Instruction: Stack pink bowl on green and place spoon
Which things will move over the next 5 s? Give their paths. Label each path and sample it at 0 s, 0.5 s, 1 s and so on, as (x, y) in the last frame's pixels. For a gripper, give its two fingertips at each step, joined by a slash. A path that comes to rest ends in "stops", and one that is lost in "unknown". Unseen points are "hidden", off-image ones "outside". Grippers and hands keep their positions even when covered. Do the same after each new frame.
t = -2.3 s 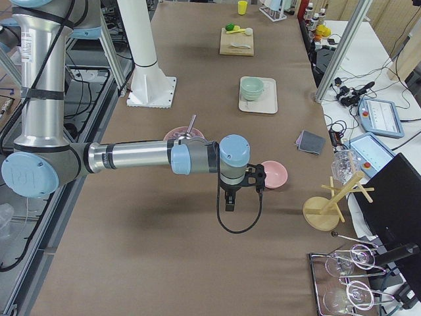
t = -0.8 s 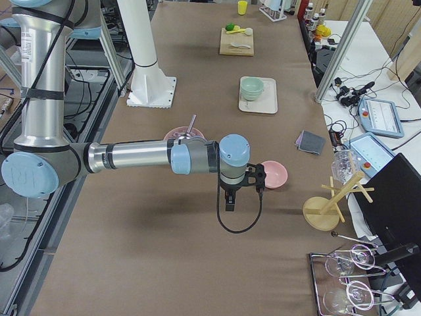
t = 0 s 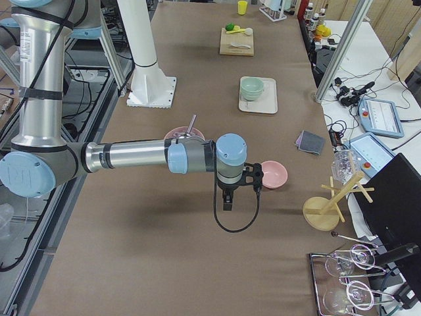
robot's left gripper: outside/(237, 2) outside/(236, 2) outside/(236, 2) outside/(237, 1) outside/(245, 2) (252, 9)/(251, 14) (250, 25)/(249, 32) (248, 39)/(247, 45) (249, 42)/(248, 48) stops
robot's right gripper: (228, 183)/(227, 206) (228, 183)/(228, 205) (229, 182)/(229, 205) (230, 181)/(230, 204) (231, 180)/(231, 202) (236, 176)/(237, 199) (235, 176)/(237, 199) (239, 172)/(240, 194) (256, 167)/(258, 188) (262, 177)/(265, 196) (267, 176)/(269, 194)

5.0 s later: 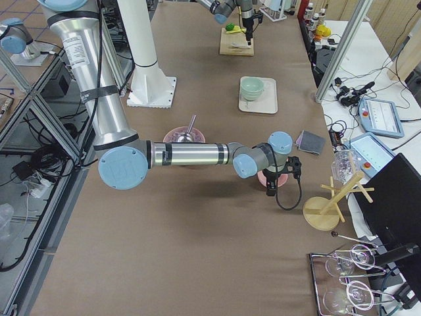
small pink bowl: (272, 174) (272, 174) (274, 170) (275, 165) (277, 161) hidden hidden hidden hidden hidden hidden
white spoon: (241, 45) (241, 45) (241, 45) (241, 45) (241, 45) (241, 45) (241, 45) (240, 44) (239, 43) (239, 38) (246, 36)
robot's left gripper: (250, 42)/(249, 48) (251, 42)/(249, 48) (251, 42)/(249, 48) (251, 42)/(249, 48) (249, 43)/(247, 49) (245, 47)/(243, 52) (244, 48)/(243, 52) (243, 48)/(242, 51) (242, 49)/(242, 50) (241, 42)/(240, 43) (252, 35)/(252, 35)
robot's right gripper: (267, 176)/(269, 194) (267, 178)/(269, 195) (265, 186)/(266, 190) (269, 184)/(269, 185) (274, 174)/(274, 175) (277, 165)/(277, 166) (278, 163)/(278, 164) (278, 163)/(278, 164) (278, 163)/(278, 164) (282, 148)/(282, 149) (279, 110)/(279, 111)

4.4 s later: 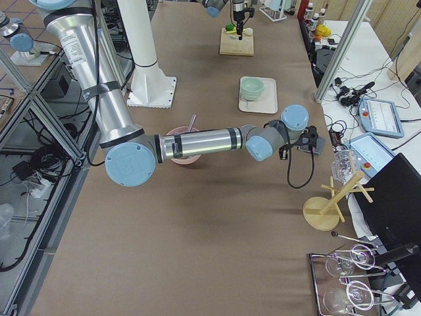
small pink bowl: hidden hidden hidden (255, 73) (252, 75) (250, 78) (251, 80) (252, 81) stops
white spoon: (238, 38) (245, 36) (251, 34) (258, 32) (258, 32) (258, 32) (258, 33) (258, 33) (258, 42) (256, 58) (255, 69)
robot's left gripper: (240, 44)/(239, 45) (251, 35)/(251, 36) (257, 33)/(257, 34) (259, 34)/(259, 35) (259, 35)/(259, 35) (259, 35)/(259, 35) (259, 35)/(259, 36) (259, 36)/(259, 36) (260, 38)/(260, 39) (259, 59)/(260, 59) (259, 70)/(260, 70)
robot's right gripper: (281, 153)/(281, 154) (280, 115)/(280, 116) (268, 90)/(268, 91) (256, 83)/(256, 83) (251, 84)/(251, 84) (249, 86)/(249, 86) (249, 85)/(249, 86) (251, 84)/(249, 90) (258, 78)/(255, 93) (265, 91)/(265, 107) (266, 104)/(270, 121)

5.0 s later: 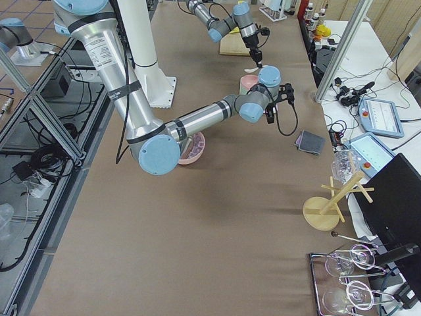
white spoon: (255, 69) (257, 76) (259, 82) stops
robot's left gripper: (260, 70)/(260, 70) (256, 76)/(257, 76) (254, 73)/(258, 74) (255, 63)/(261, 64) (258, 38)/(260, 42) (254, 9)/(252, 15) outside/(246, 6) outside/(243, 1) outside outside/(238, 1) outside/(238, 1)
robot's right gripper: (266, 104)/(270, 120) (265, 108)/(269, 124) (264, 110)/(269, 126) (266, 117)/(272, 133) (272, 144)/(278, 161) (273, 172)/(279, 192) (273, 198)/(279, 221) (267, 211)/(274, 234) (259, 204)/(263, 228) (253, 204)/(255, 228) (252, 204)/(254, 228)

